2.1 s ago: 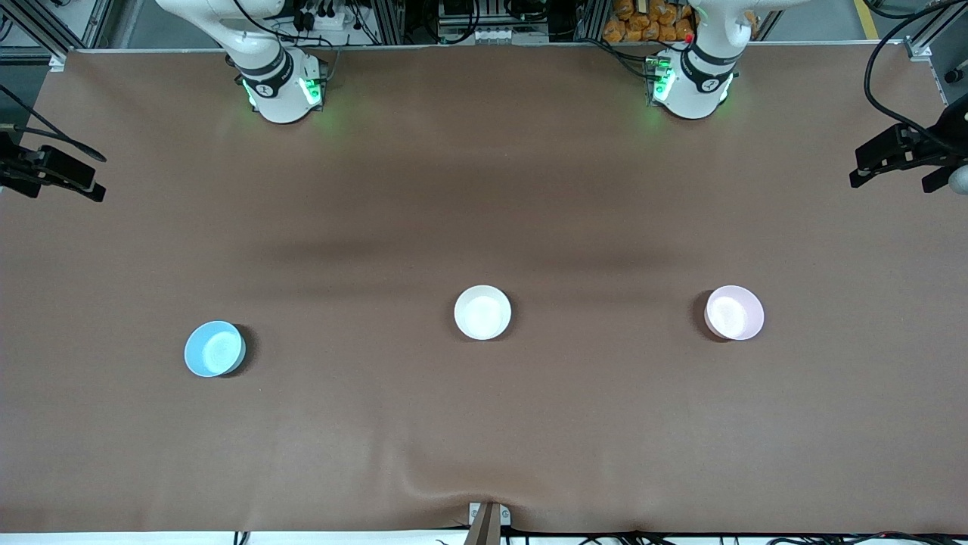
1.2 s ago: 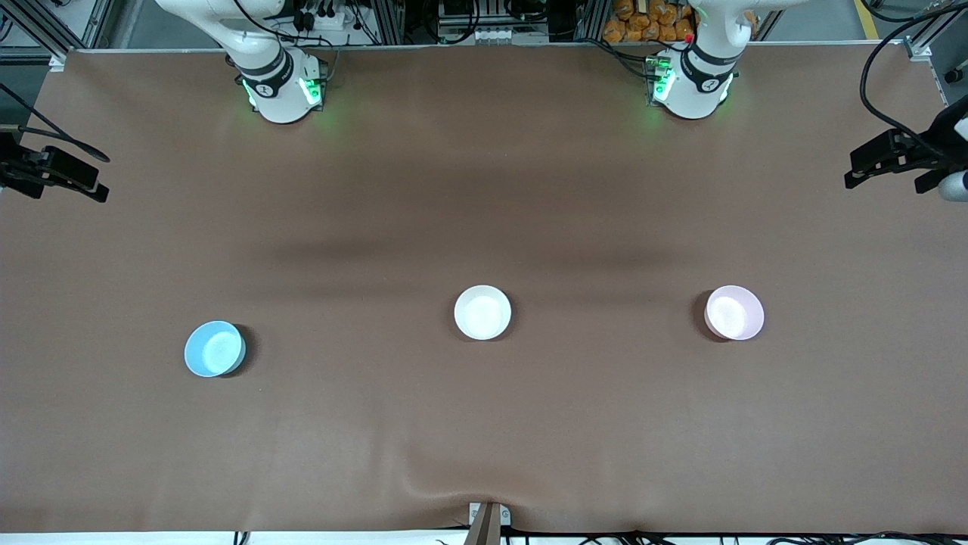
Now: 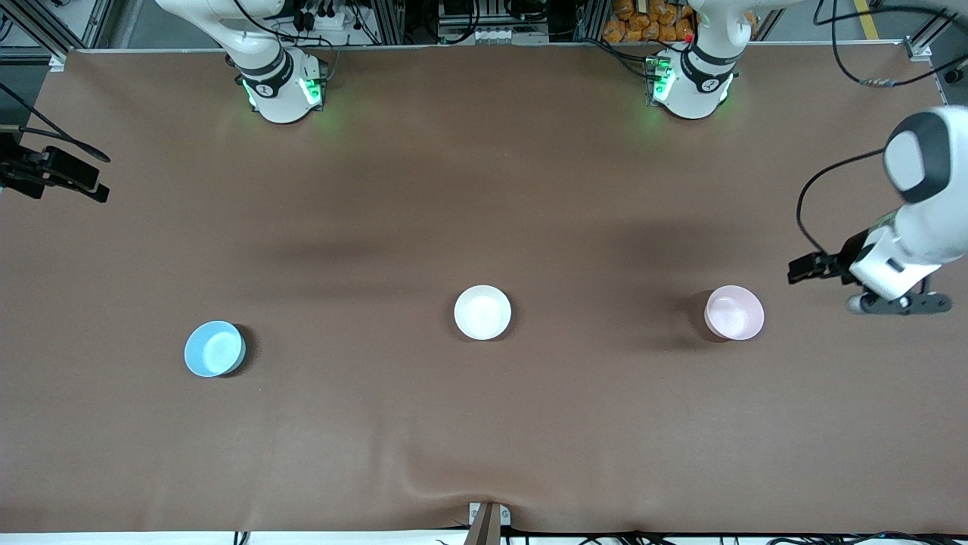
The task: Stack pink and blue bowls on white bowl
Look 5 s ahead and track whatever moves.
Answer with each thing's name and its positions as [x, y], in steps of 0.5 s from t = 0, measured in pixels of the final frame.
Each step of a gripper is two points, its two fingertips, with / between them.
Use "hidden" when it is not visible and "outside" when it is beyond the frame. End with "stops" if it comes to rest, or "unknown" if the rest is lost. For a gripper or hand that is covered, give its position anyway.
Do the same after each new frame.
pink bowl: [734, 312] [734, 312] [734, 312] [734, 312] [734, 313] [720, 322] [684, 334] [599, 331] [505, 321] [496, 316] [487, 311]
robot's left gripper: [794, 279]/[843, 278] [763, 301]/[807, 300] [755, 312]/[792, 313] [754, 315]/[777, 316] [761, 317]/[762, 317] [759, 323]/[760, 323] [719, 335]/[720, 335] [621, 325]/[622, 325] [530, 314]/[531, 314] [503, 304]/[504, 304] [507, 303]/[508, 303]

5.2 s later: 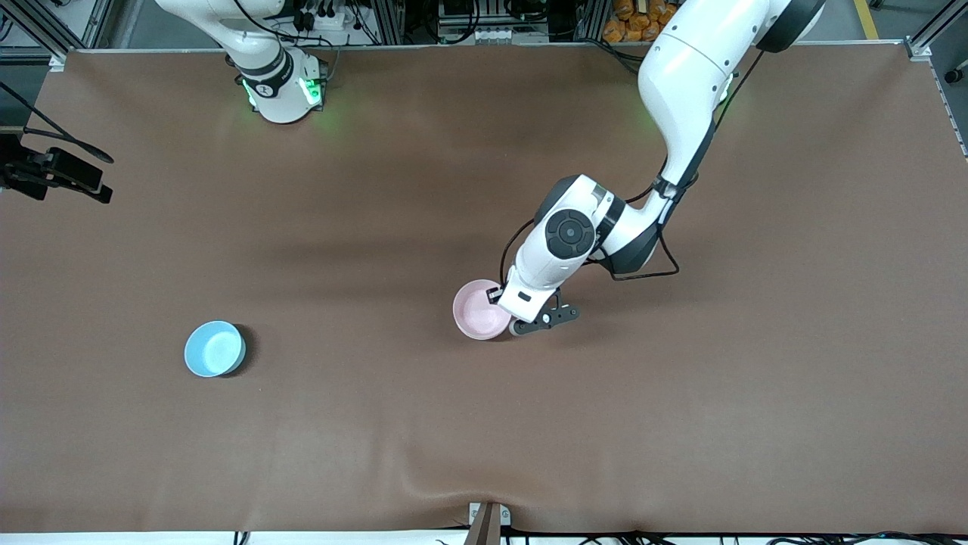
robot's left gripper: [507, 302]/[508, 302] [505, 302]/[506, 301] [506, 303]/[507, 302] [499, 307]/[512, 303] [491, 310]/[529, 297] [565, 316]/[611, 302] [650, 335]/[698, 325] [707, 300]/[761, 295] [766, 201]/[830, 198] [817, 177]/[885, 176] [850, 177]/[920, 178]
robot's right gripper: [47, 194]/[107, 197] [47, 194]/[107, 197] [47, 194]/[107, 197] [47, 194]/[107, 197] [48, 194]/[107, 197] [48, 194]/[107, 197] [54, 201]/[113, 203] [123, 263]/[175, 264] [131, 305]/[177, 310] [149, 338]/[191, 342] [167, 337]/[207, 340]

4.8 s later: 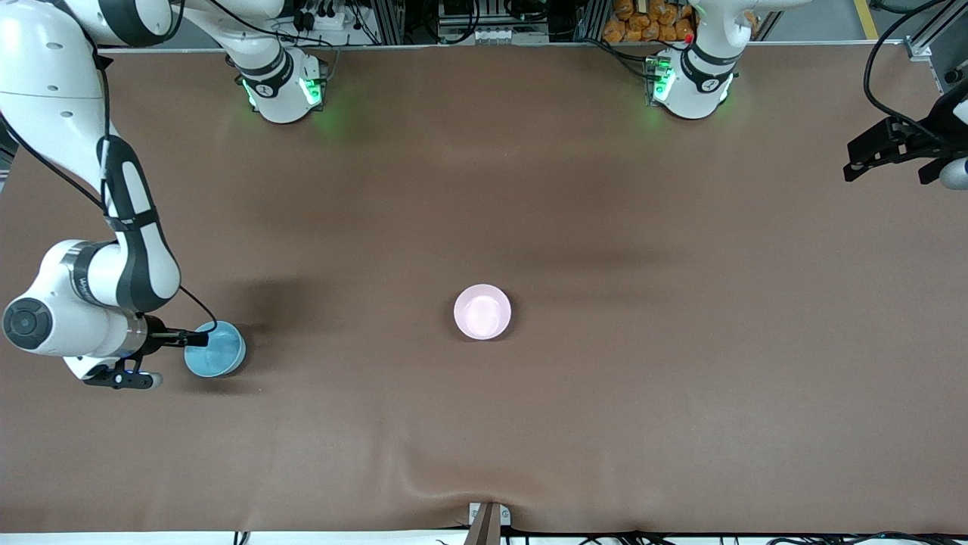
blue bowl: [215, 348] [215, 348] [217, 344] [221, 339] [242, 333] [360, 311] [437, 313] [472, 305] [478, 309] stops
robot's left gripper: [847, 177]/[916, 178] [851, 177]/[920, 178] [847, 179]/[916, 180] [840, 182]/[908, 183] [840, 182]/[908, 184] [840, 182]/[907, 184] [839, 182]/[907, 184] [833, 181]/[901, 184] [826, 181]/[894, 184] stops
robot's right gripper: [163, 337]/[203, 340] [177, 334]/[212, 337] [195, 335]/[200, 336] [193, 337]/[196, 337] [212, 335]/[214, 335] [341, 312]/[343, 312] [414, 311]/[416, 311] [448, 298]/[449, 298] [454, 297]/[458, 298] [403, 292]/[435, 300] [249, 272]/[294, 270]

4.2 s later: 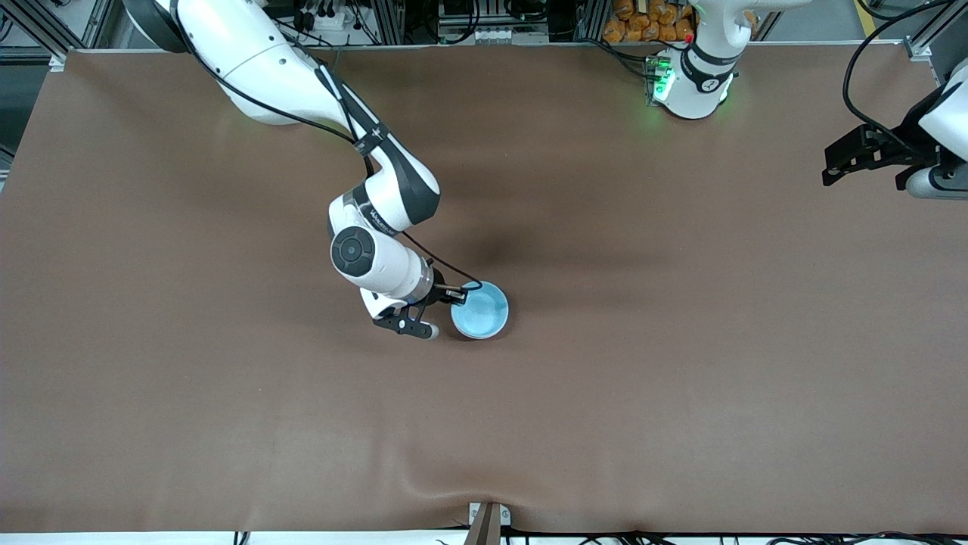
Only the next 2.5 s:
robot's right gripper: [448, 298]/[459, 300] [361, 289]/[402, 297] [182, 263]/[230, 259] [89, 218]/[145, 212] [32, 195]/[93, 192] [26, 185]/[88, 184]

